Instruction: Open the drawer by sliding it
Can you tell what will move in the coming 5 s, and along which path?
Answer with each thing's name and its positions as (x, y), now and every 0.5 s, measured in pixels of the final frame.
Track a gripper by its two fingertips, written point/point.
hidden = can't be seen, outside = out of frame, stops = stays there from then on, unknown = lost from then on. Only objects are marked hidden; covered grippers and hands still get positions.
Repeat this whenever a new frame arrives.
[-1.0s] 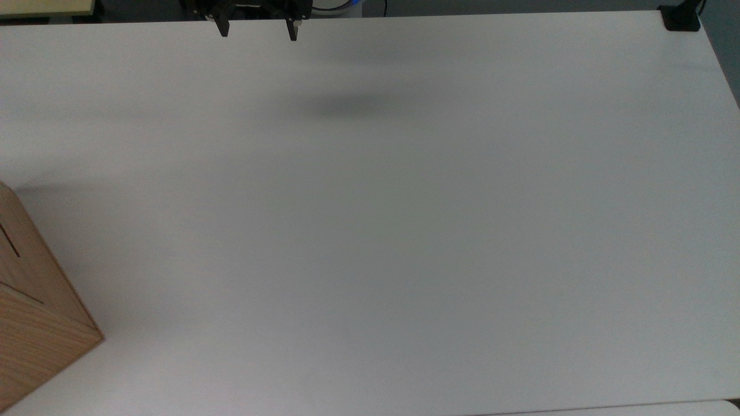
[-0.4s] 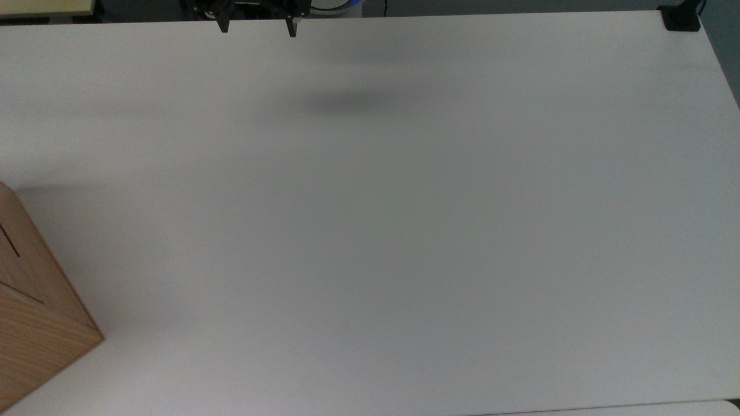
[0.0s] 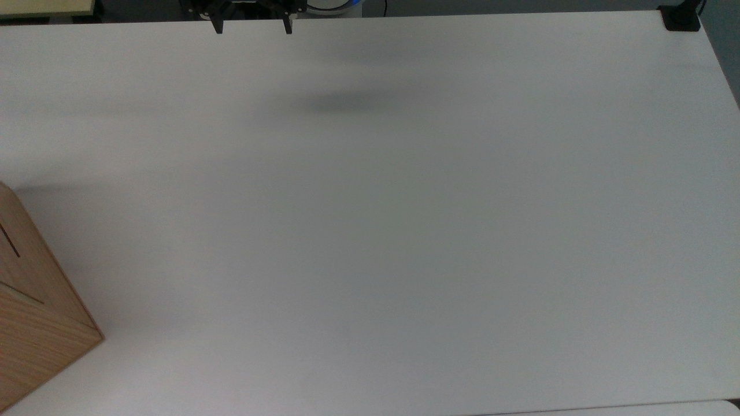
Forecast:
wooden drawer with black handle: (7, 261) (7, 261) (7, 261) (7, 261) (7, 261) (7, 261) (11, 250) (26, 210) (53, 162) stops
gripper: (222, 35)/(285, 37) (125, 58)/(201, 64) outside/(80, 123) outside/(18, 170) outside outside outside (37, 141)/(50, 141) (122, 86)/(130, 86) (179, 71)/(188, 70) (261, 15)/(296, 13)

